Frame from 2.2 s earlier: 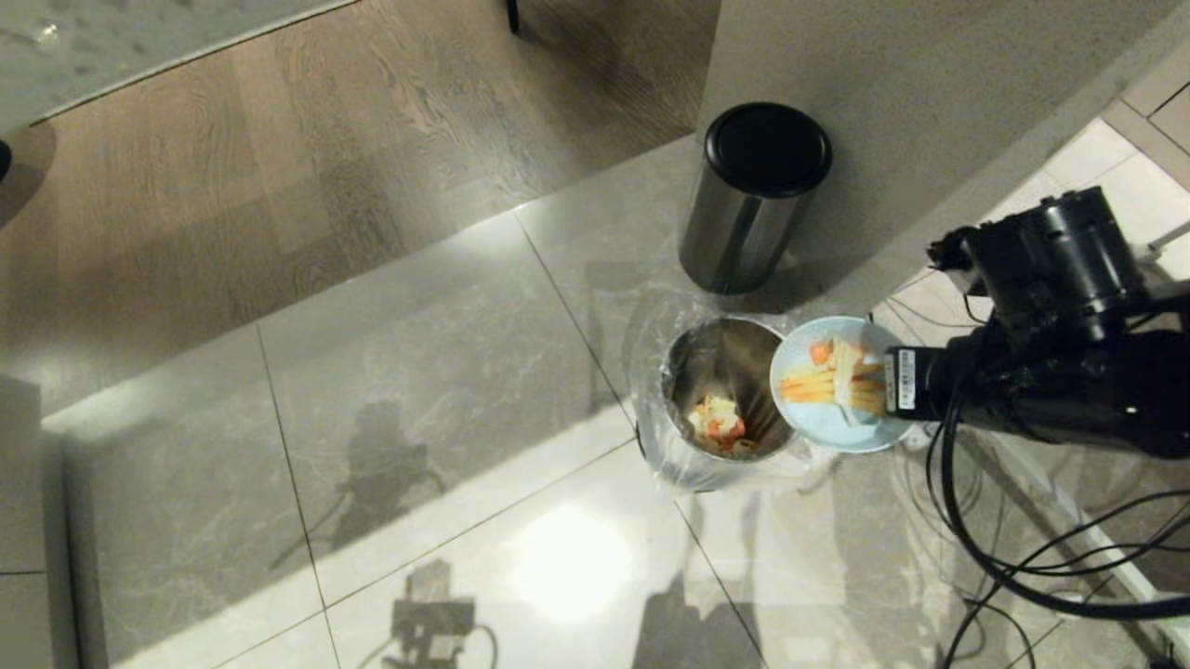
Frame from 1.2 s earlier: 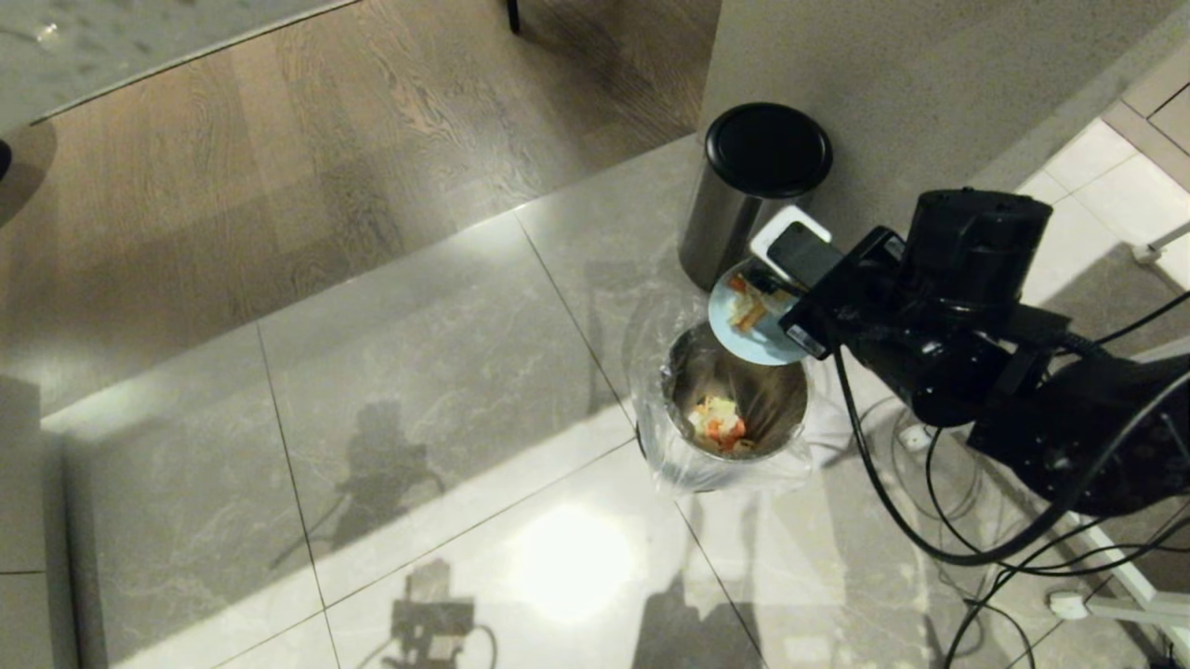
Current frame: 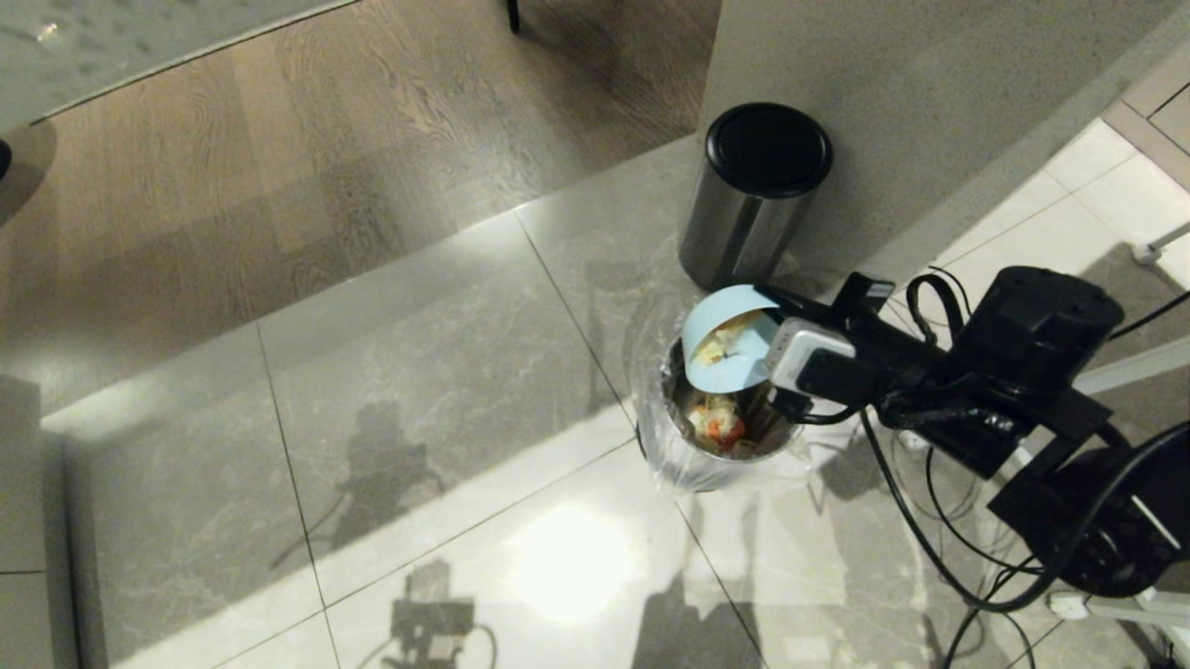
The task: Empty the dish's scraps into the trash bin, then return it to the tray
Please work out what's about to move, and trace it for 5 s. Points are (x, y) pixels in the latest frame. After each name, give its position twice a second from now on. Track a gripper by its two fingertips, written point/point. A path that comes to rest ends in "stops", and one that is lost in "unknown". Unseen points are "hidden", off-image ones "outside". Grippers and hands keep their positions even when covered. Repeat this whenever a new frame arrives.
light blue bowl: (734, 338) (750, 327) (741, 323) (728, 320) (731, 310) (733, 309) (734, 306) (739, 303) (748, 303) (755, 298) (760, 290)
fries and orange food scraps: (727, 342) (741, 328) (735, 322) (728, 319) (737, 310) (741, 310) (741, 308) (741, 310) (743, 320) (739, 344) (732, 378)
robot's right gripper: (759, 290)/(760, 287) (787, 282)/(788, 279) (748, 269)/(750, 266) (750, 270)/(751, 267) (759, 247)/(761, 244) (757, 258)/(759, 255) (757, 246)/(758, 243) (765, 247)/(766, 243) (776, 244)/(777, 241) (785, 233)/(786, 230) (796, 218)/(798, 214)

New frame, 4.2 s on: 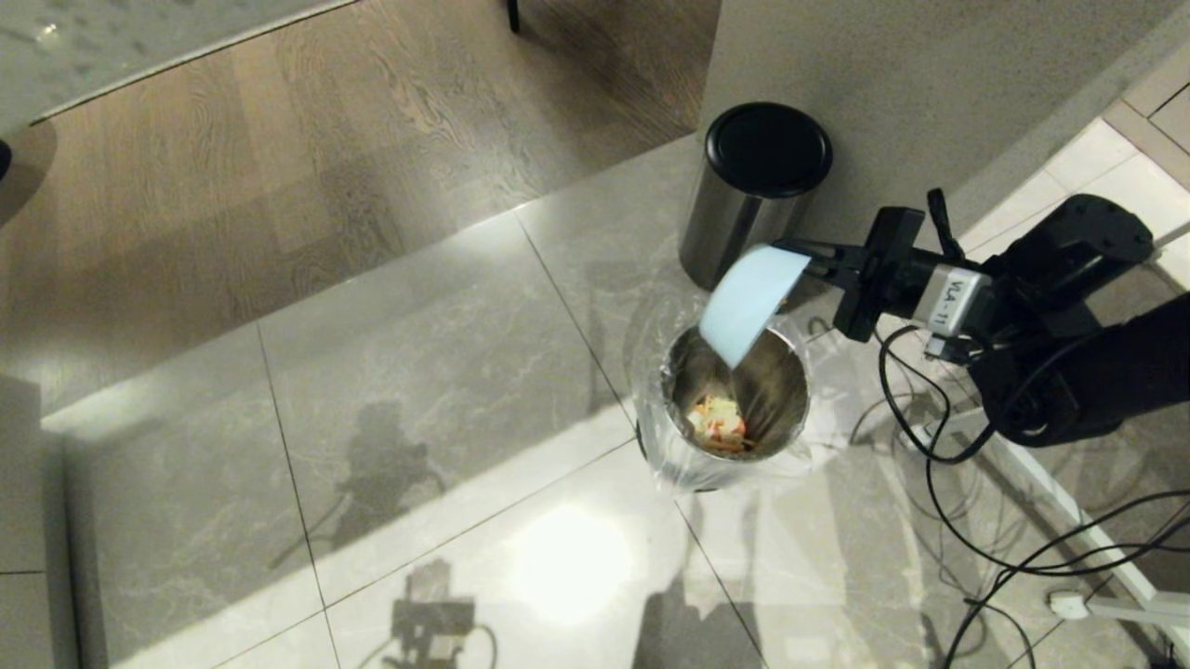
light blue bowl: (751, 303) (757, 295) (763, 286) (768, 279) (768, 279) (771, 287) (793, 280) (827, 329) (898, 434) (982, 532) (1040, 594)
fries and orange food scraps: (744, 323) (736, 358) (728, 392) (721, 424) stops
robot's right gripper: (779, 241)/(780, 238) (791, 222)/(792, 218) (796, 222)/(797, 218) (799, 211)/(801, 207) (800, 209)/(802, 205) (800, 219)/(802, 215) (828, 219)/(830, 216) (873, 284)/(876, 282) (922, 452)/(925, 452) (1046, 532)/(1049, 532) (1099, 592)/(1103, 592)

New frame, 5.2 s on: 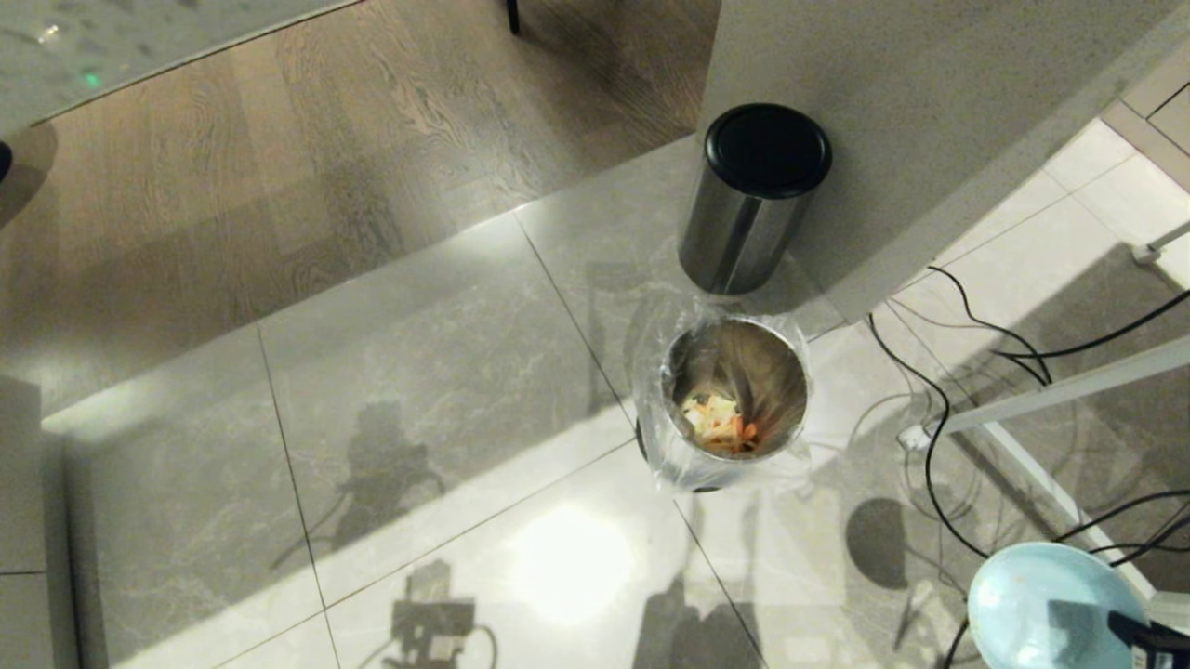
light blue bowl: (1060, 621) (1109, 666) (1133, 667) (1156, 667) (1164, 667) stops
fries and orange food scraps: (721, 424) (721, 424) (721, 424) (721, 424) (721, 424) (721, 424) (721, 424) (721, 424) (717, 438) (712, 459) (707, 481)
robot's right gripper: (1128, 629)/(1132, 629) outside outside outside stops

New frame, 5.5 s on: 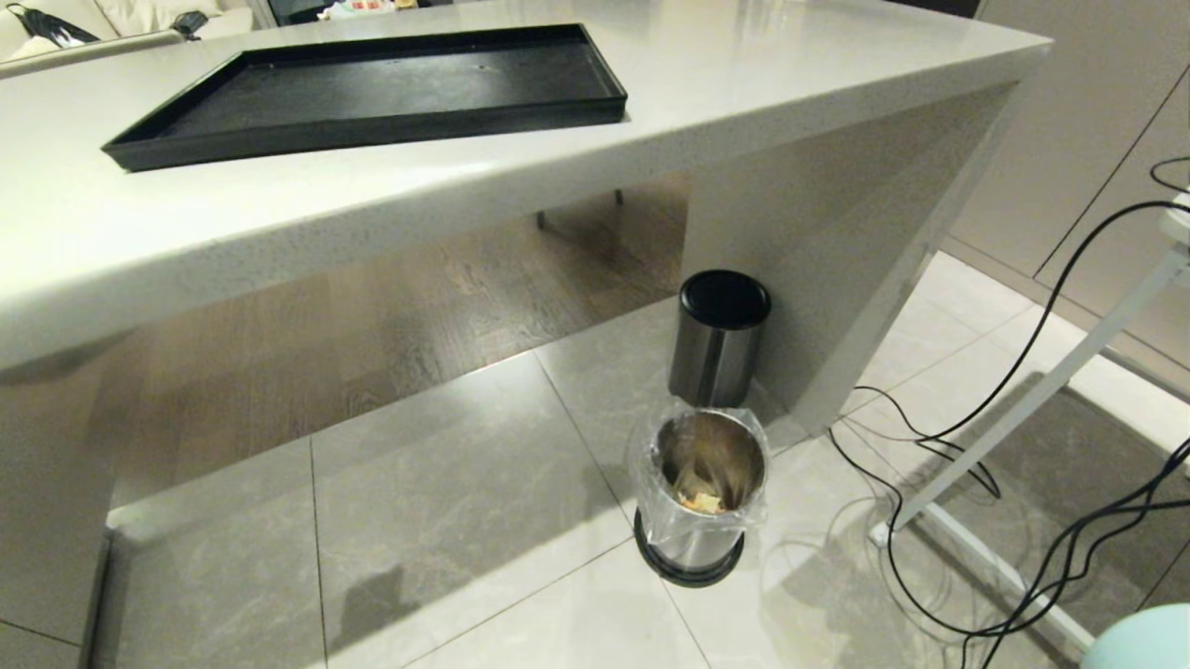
fries and orange food scraps: (701, 505) (699, 526) (698, 527) (706, 534) (770, 555) (833, 576) (841, 585) (835, 592) (829, 598) (814, 609) (804, 621)

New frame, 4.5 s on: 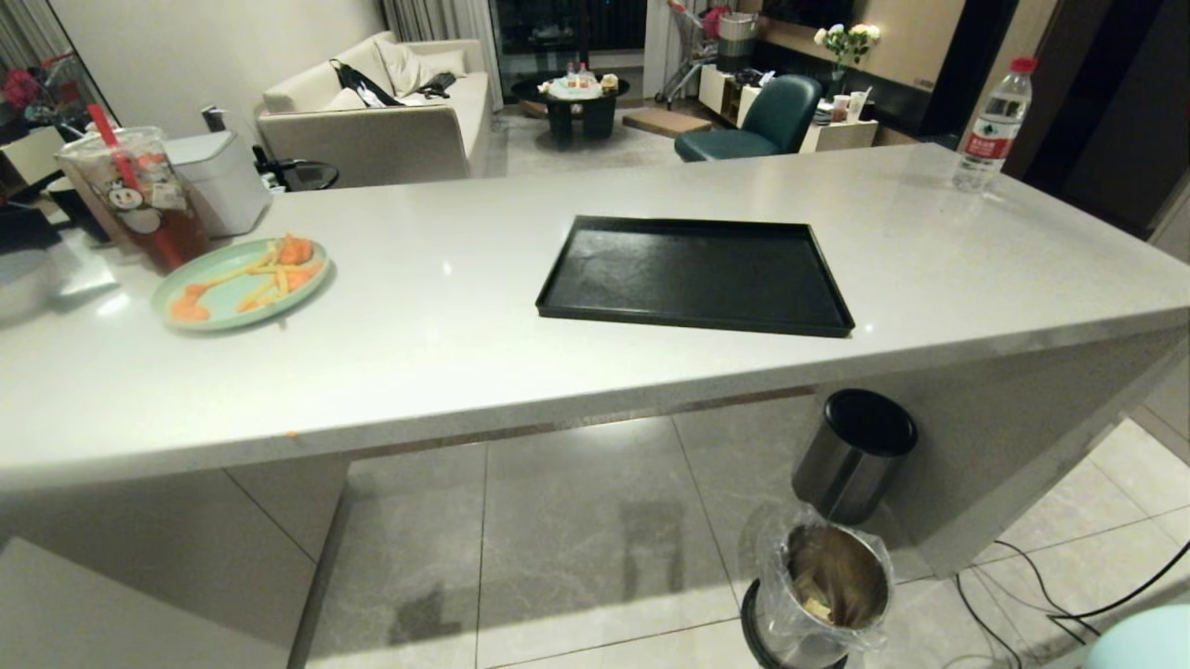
fries and orange food scraps: (813, 610) (804, 622) (799, 631) (796, 637) (796, 637) (796, 637) hidden hidden hidden hidden hidden

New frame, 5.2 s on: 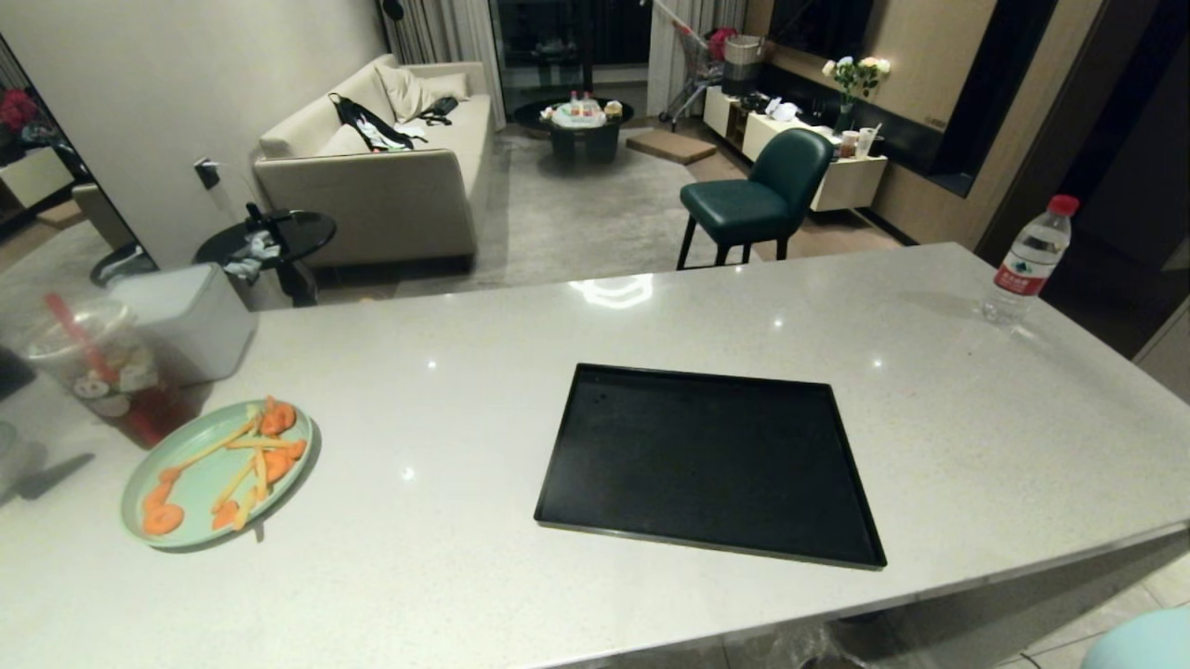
light blue bowl: (1171, 667) (1171, 667) (1168, 666) (1079, 492) (914, 396) (771, 378) (735, 414) (706, 444) stops
robot's right gripper: outside outside outside (1166, 480)/(1169, 479) (940, 346)/(943, 347) (788, 421)/(790, 423) (752, 454)/(754, 456) (746, 468)/(748, 469) (724, 446)/(761, 473) (719, 411)/(788, 449) (778, 459)/(866, 464)

